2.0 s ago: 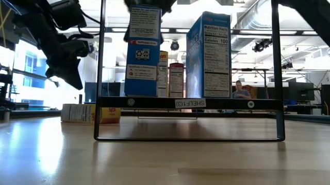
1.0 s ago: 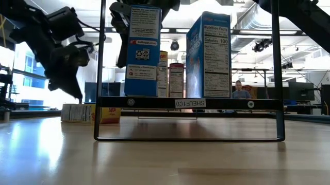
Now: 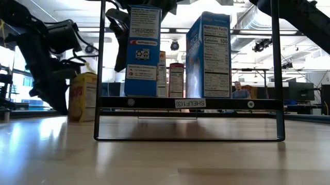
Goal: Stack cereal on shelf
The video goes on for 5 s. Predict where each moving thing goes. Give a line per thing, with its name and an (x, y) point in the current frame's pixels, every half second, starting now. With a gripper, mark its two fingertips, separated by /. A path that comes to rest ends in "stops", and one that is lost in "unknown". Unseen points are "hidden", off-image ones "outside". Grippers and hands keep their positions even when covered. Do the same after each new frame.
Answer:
yellow Corn Pops cereal box: (84, 97) (86, 97) (86, 97) (86, 97) (86, 97) (86, 97) (86, 97) (87, 94) (95, 83) (108, 77) (121, 72)
robot's left gripper: (67, 113)/(67, 113) (68, 103)/(68, 103) (69, 58)/(69, 58) (106, 37)/(105, 33) (100, 56)/(91, 48) (98, 61)/(82, 57) (100, 75)/(82, 74) (94, 87)/(80, 85) (96, 72)/(95, 69) (106, 52)/(112, 46) (120, 62)/(128, 57)
robot's right gripper: (115, 71)/(115, 71) (117, 70)/(117, 70) (112, 35)/(112, 35) (148, 15)/(148, 15) (188, 17)/(188, 17) (211, 13)/(211, 13) (215, 15)/(215, 15) (214, 14)/(214, 14) (211, 12)/(211, 12) (209, 14)/(209, 14) (209, 13)/(209, 13)

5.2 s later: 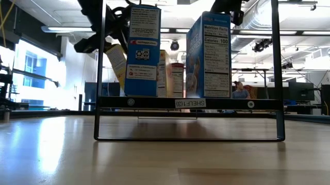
yellow Corn Pops cereal box: (126, 69) (133, 73) (136, 75) hidden hidden hidden hidden hidden (152, 75) stops
yellow Corn Pops cereal box: (160, 75) (161, 75) (162, 75) (162, 75) (162, 75) (162, 75) (162, 75) (167, 75) (172, 75) stops
robot's left gripper: (121, 65)/(129, 60) (125, 64)/(138, 55) (132, 60)/(145, 48) (130, 56)/(142, 46) (121, 39)/(123, 35) (119, 69)/(119, 69) (124, 88)/(124, 88) (130, 92)/(130, 92) (142, 92)/(142, 92) (132, 66)/(132, 66) (125, 2)/(125, 2)
robot's right gripper: (209, 13)/(209, 13) (209, 13)/(209, 13) (208, 13)/(208, 13) (206, 10)/(206, 10) (206, 9)/(206, 9) (205, 9)/(205, 9) (199, 7)/(199, 7) (197, 9)/(197, 9) (197, 9)/(197, 9) (216, 23)/(216, 23) outside

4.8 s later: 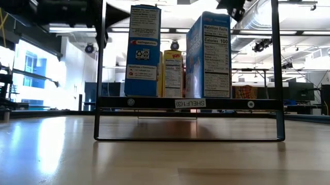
robot's left gripper: (131, 18)/(131, 18) outside (94, 5)/(94, 5) (87, 5)/(87, 5) (85, 3)/(85, 3) (87, 8)/(87, 8) (87, 8)/(87, 8) (88, 18)/(88, 18) (85, 53)/(85, 52) (85, 44)/(85, 44) (83, 42)/(83, 42)
robot's right gripper: (216, 11)/(216, 11) outside outside outside outside (255, 15)/(255, 15) (258, 32)/(258, 32) (256, 49)/(256, 49) stops

